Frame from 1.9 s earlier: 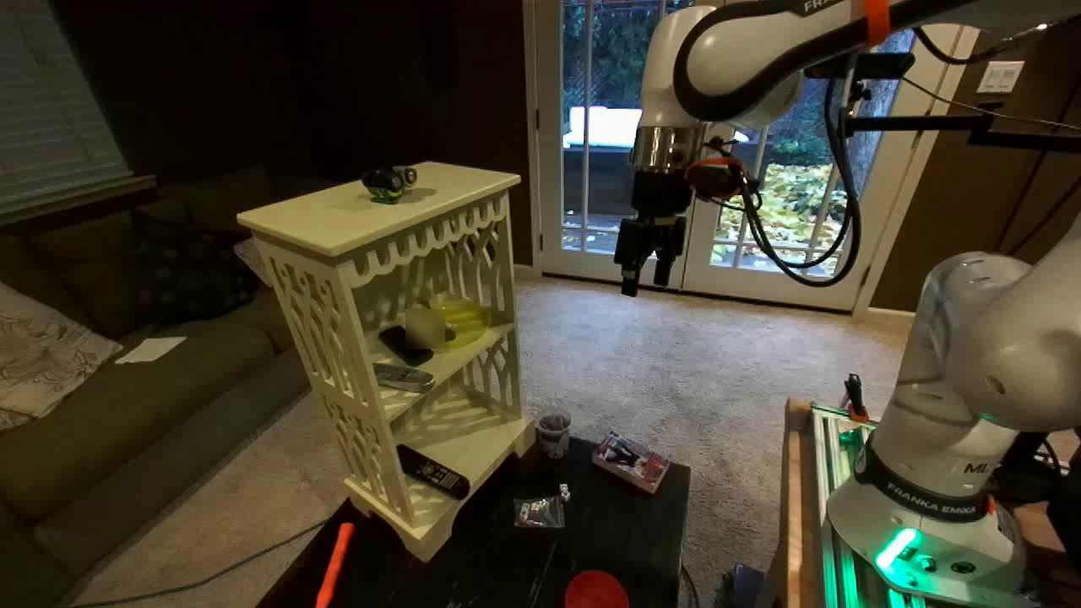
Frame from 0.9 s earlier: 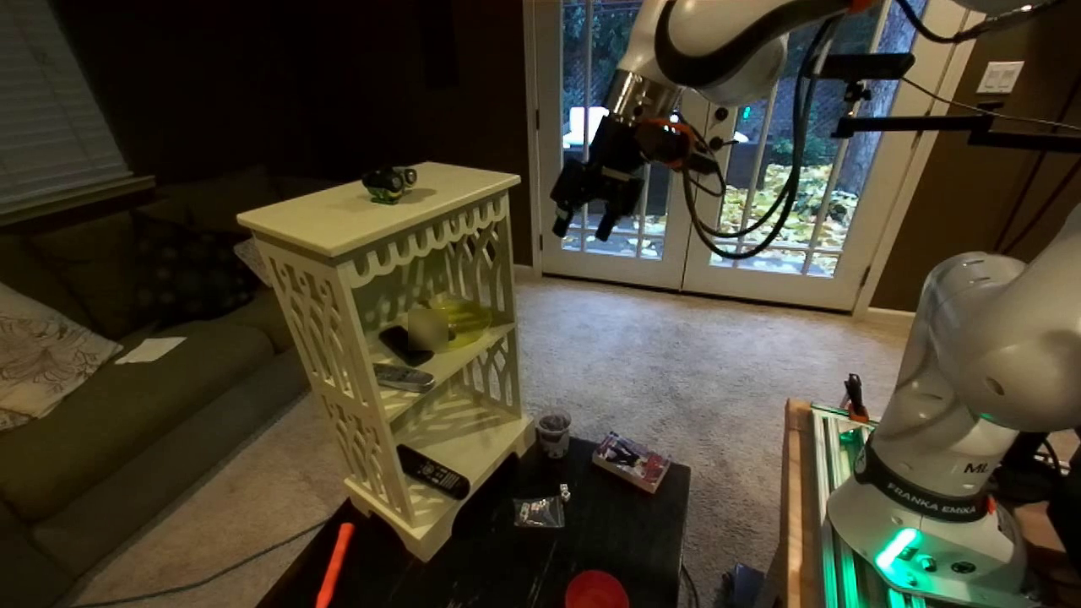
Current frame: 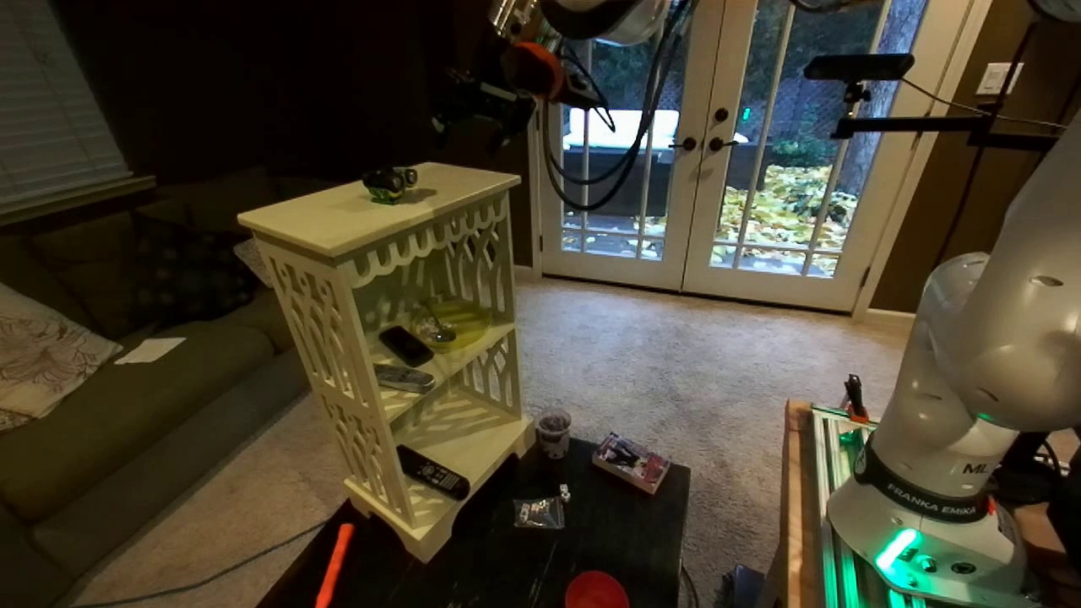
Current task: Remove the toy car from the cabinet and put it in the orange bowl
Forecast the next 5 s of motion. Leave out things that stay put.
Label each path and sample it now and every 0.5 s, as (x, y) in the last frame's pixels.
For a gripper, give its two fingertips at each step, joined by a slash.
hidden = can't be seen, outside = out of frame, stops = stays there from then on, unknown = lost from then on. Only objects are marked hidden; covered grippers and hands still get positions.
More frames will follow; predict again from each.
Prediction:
gripper: (488, 153)/(439, 144) (456, 149)/(405, 147) (430, 145)/(383, 155) (422, 162)/(374, 169) (427, 171)/(378, 176) (446, 165)/(397, 175) (461, 154)/(412, 165) (441, 146)/(390, 154) (427, 139)/(375, 142) (433, 163)/(386, 173) (433, 170)/(391, 182)

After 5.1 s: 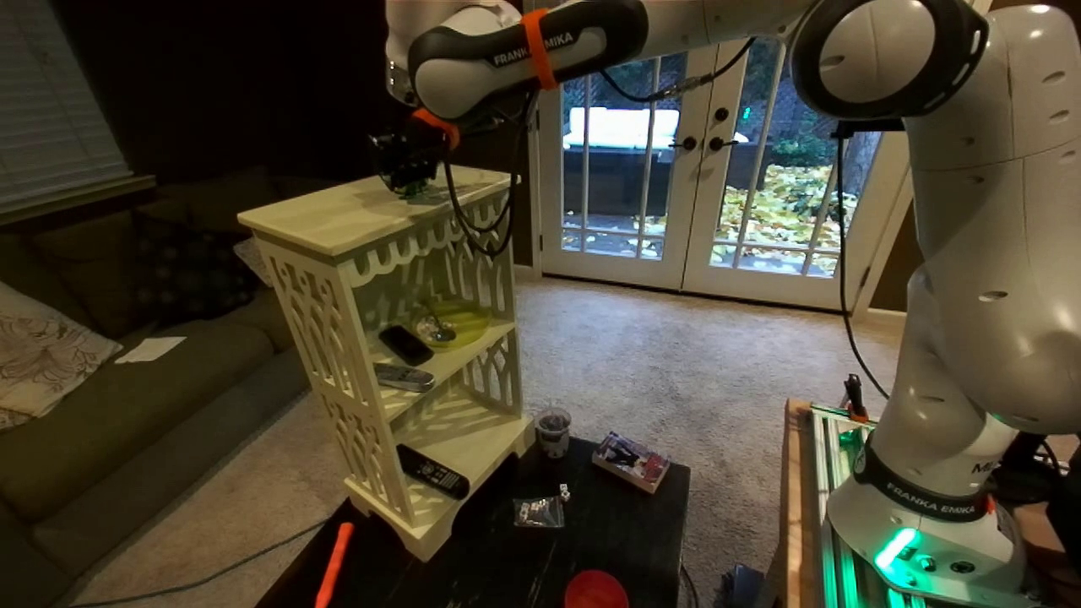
green and black toy car: (409, 179) (403, 174) (397, 147) (433, 131) (505, 177) (507, 251) (503, 271) (531, 338) (558, 426) (562, 455) (575, 482)
gripper: (431, 172)/(392, 183) (423, 173)/(390, 183) (414, 137)/(378, 139) (447, 124)/(410, 121) (529, 174)/(494, 176) (537, 255)/(498, 254) (529, 270)/(489, 267) (559, 334)/(521, 338) (581, 434)/(542, 445) (585, 448)/(547, 460) (592, 472)/(556, 483)

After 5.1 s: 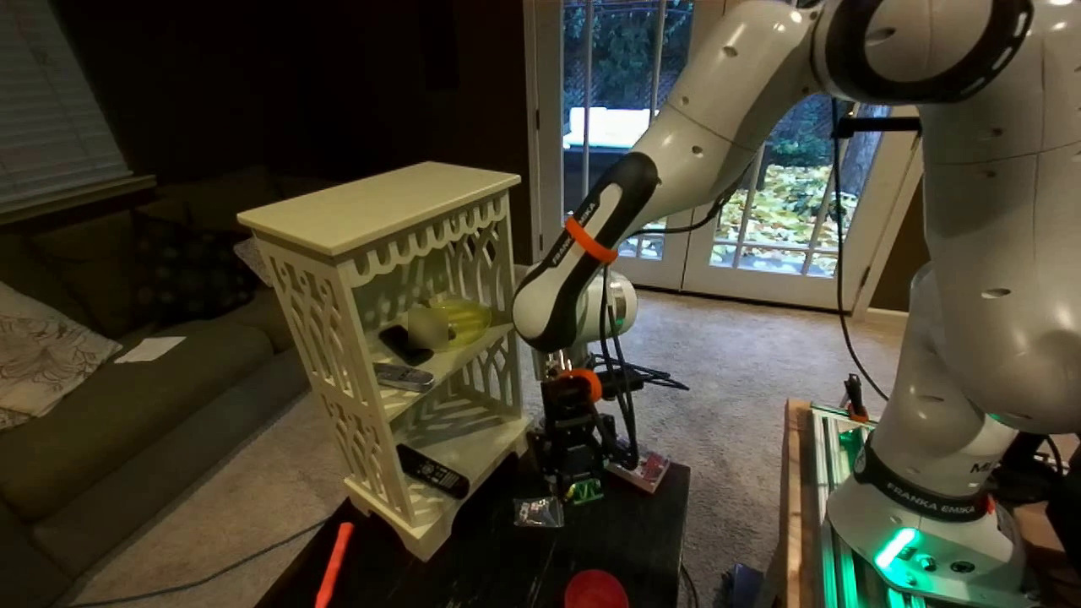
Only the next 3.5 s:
green and black toy car: (578, 486) (606, 559) (605, 575) (603, 587) (597, 595) stops
gripper: (598, 481)/(562, 493) (632, 560)/(594, 570) (623, 560)/(585, 567) (624, 580)/(589, 586) (618, 593)/(583, 597) (620, 601)/(585, 604) (627, 601)/(581, 605) (638, 588)/(591, 598)

